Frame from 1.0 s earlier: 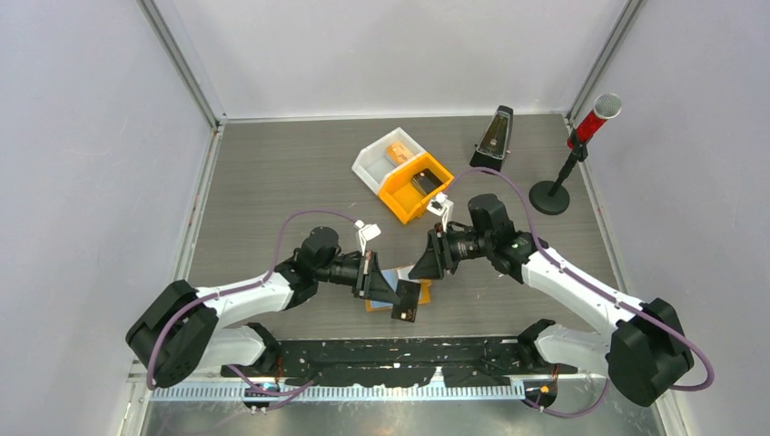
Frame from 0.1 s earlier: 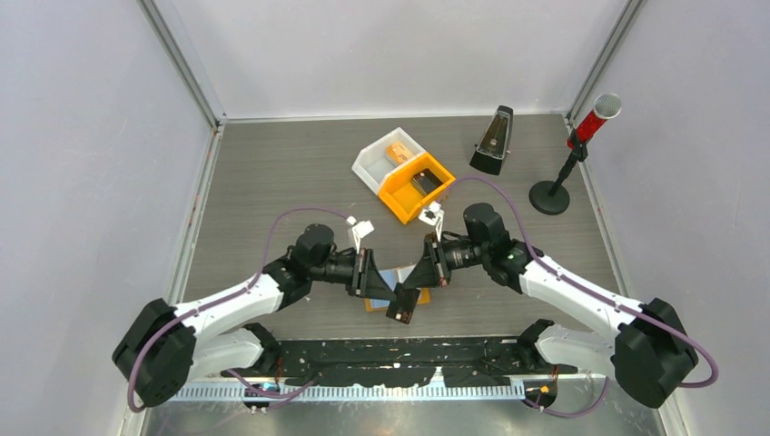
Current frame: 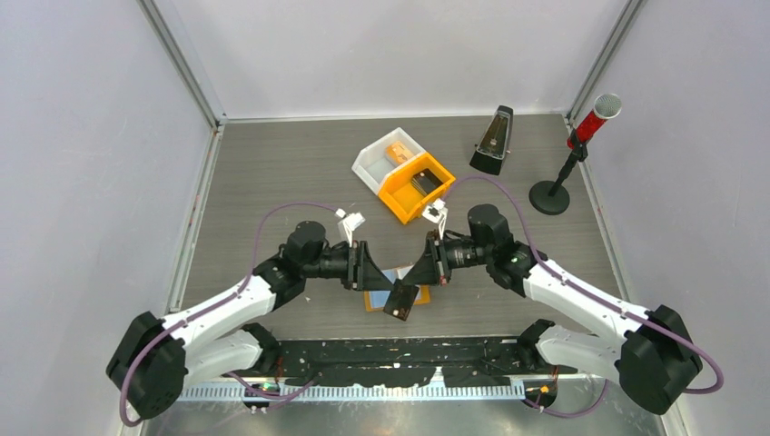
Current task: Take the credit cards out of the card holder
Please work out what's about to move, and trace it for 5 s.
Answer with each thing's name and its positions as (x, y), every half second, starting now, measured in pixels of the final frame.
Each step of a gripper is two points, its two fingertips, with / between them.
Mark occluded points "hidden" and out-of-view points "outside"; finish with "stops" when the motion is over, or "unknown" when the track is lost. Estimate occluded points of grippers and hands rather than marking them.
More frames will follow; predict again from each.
black credit card: (401, 300) (399, 289) (397, 282) (396, 287) (396, 288) (401, 247) (418, 196) (428, 181) stops
robot's left gripper: (388, 285)/(393, 286) (386, 281)/(392, 282) (389, 285)/(390, 285) (385, 283)/(386, 283) (371, 279)/(381, 280) (338, 264)/(363, 272) (310, 269)/(341, 281) stops
robot's right gripper: (403, 281)/(403, 280) (402, 256)/(402, 256) (408, 270)/(408, 270) (411, 287)/(412, 287) (411, 287)/(412, 287) (411, 246)/(412, 246) (429, 187)/(430, 188) (434, 182)/(435, 183) stops

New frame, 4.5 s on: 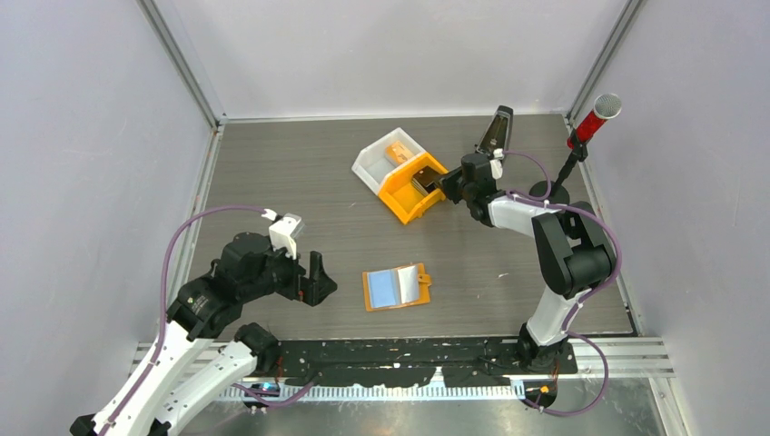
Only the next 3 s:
robot's left gripper: (306, 271)/(337, 284) (306, 271)/(336, 283) (306, 271)/(336, 284) (305, 270)/(336, 282) (304, 262)/(335, 273) (302, 252)/(332, 261) (302, 254)/(331, 262)
robot's right gripper: (437, 179)/(437, 179) (438, 179)/(439, 180) (444, 176)/(446, 180) (440, 170)/(450, 179) (424, 197)/(455, 201) (465, 240)/(495, 235) (467, 240)/(498, 236)

